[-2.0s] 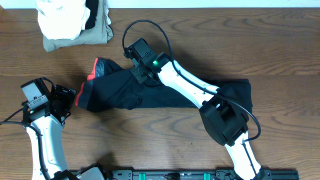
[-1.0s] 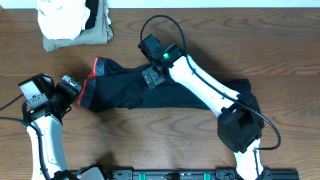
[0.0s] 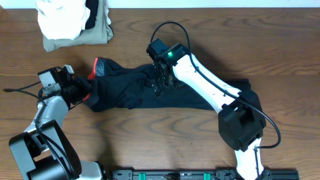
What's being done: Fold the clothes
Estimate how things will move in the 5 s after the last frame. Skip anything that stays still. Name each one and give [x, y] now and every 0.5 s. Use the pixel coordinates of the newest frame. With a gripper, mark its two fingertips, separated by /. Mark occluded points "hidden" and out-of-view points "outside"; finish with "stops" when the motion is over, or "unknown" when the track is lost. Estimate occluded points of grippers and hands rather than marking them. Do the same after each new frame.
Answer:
robot's left gripper: [90, 85]/[93, 82] [86, 68]/[87, 68] [76, 64]/[80, 60] [74, 65]/[82, 59] [107, 74]/[116, 69] [119, 88]/[128, 83] [119, 90]/[128, 85] [117, 90]/[130, 84] [117, 90]/[130, 84] stops
robot's right gripper: [160, 93]/[181, 84] [163, 104]/[184, 97] [162, 104]/[183, 97] [162, 103]/[183, 98] [154, 89]/[177, 84] [185, 86]/[188, 86] [197, 95]/[197, 95] [211, 97]/[211, 97] [223, 95]/[223, 95] [240, 92]/[240, 92] [246, 94]/[246, 94]

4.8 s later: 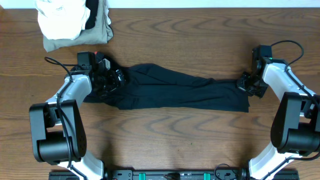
dark leggings with red waistband trim: [153, 90] [153, 90] [153, 91] [153, 91] [153, 91] [171, 88] [189, 87] stops
robot's left gripper: [115, 90]/[129, 82] [114, 90]/[128, 82] [115, 90]/[129, 83] [116, 86]/[131, 82] [118, 87]/[133, 83] [118, 87]/[133, 83] [115, 85]/[131, 81] [116, 77]/[133, 75] [141, 78]/[146, 78] [143, 83]/[144, 83] [144, 86]/[144, 86]
robot's right gripper: [245, 92]/[245, 92] [248, 86]/[248, 86] [212, 85]/[214, 85] [206, 91]/[206, 91] [209, 90]/[209, 90] [228, 85]/[228, 85] [246, 89]/[246, 89] [240, 76]/[240, 76] [192, 68]/[192, 68] [173, 76]/[173, 76] [172, 80]/[172, 80]

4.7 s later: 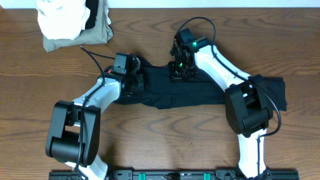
dark leggings with red waistband trim: [189, 87] [189, 87] [189, 87] [190, 87] [190, 87] [190, 87] [190, 86] [191, 85] [194, 83] [189, 84] [180, 84]
robot's left gripper: [144, 85]/[144, 85] [144, 86]/[144, 86] [144, 85]/[144, 85] [144, 85]/[144, 85] [144, 85]/[144, 85] [144, 85]/[144, 85] [144, 85]/[144, 85] [144, 85]/[144, 85] [144, 85]/[144, 85] [136, 85]/[136, 85] [123, 85]/[124, 85]
robot's right gripper: [172, 80]/[172, 80] [170, 78]/[175, 78] [174, 76]/[185, 72] [177, 74]/[182, 72] [176, 75]/[179, 73] [178, 76]/[178, 76] [179, 69]/[179, 69] [181, 66]/[181, 66] [189, 63]/[192, 61] [197, 71]/[197, 71] [183, 81]/[183, 81]

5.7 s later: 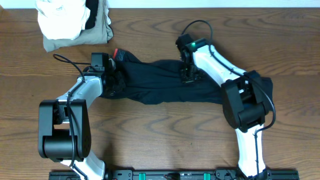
robot's right gripper: [193, 83]/[194, 82] [218, 85]/[218, 85] [215, 84]/[215, 84] [225, 95]/[225, 95] [248, 92]/[248, 92] [253, 86]/[253, 86] [207, 66]/[218, 64] [181, 75]/[191, 71] [182, 77]/[190, 73] stops

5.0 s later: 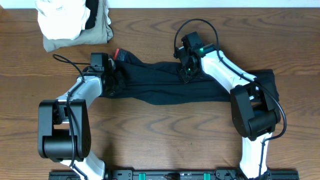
robot's left gripper: [123, 85]/[124, 85] [123, 85]/[124, 85] [123, 85]/[124, 85] [123, 85]/[124, 85] [123, 85]/[123, 85] [123, 85]/[123, 85] [123, 85]/[124, 85] [138, 86]/[138, 86] [144, 87]/[145, 86] [143, 89]/[144, 88] [135, 88]/[135, 88]
robot's right gripper: [181, 78]/[188, 74] [182, 78]/[187, 76] [186, 76]/[186, 76] [187, 72]/[187, 72] [188, 67]/[188, 67] [200, 71]/[200, 71] [190, 77]/[190, 77] [182, 86]/[183, 86] [188, 85]/[189, 85] [201, 86]/[202, 86] [217, 87]/[217, 87]

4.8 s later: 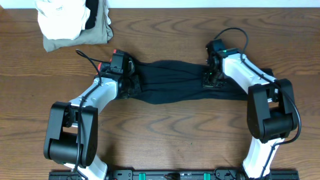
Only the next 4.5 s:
dark leggings with red waistband trim: [178, 82] [186, 82] [185, 82] [182, 82] [180, 82] [177, 82] [173, 82] [170, 83] stops
robot's left gripper: [139, 89]/[140, 88] [130, 87]/[130, 87] [127, 86]/[128, 86] [117, 87]/[118, 86] [116, 87]/[117, 86] [116, 87]/[117, 86] [115, 87]/[116, 87] [106, 89]/[116, 85] [101, 90]/[120, 82] [104, 88]/[124, 81]
robot's right gripper: [210, 87]/[210, 87] [226, 87]/[226, 87] [232, 88]/[232, 88] [245, 88]/[245, 88] [251, 86]/[253, 87] [261, 86]/[263, 87] [272, 84]/[273, 85] [265, 80]/[282, 88] [256, 77]/[277, 83] [255, 74]/[273, 80]

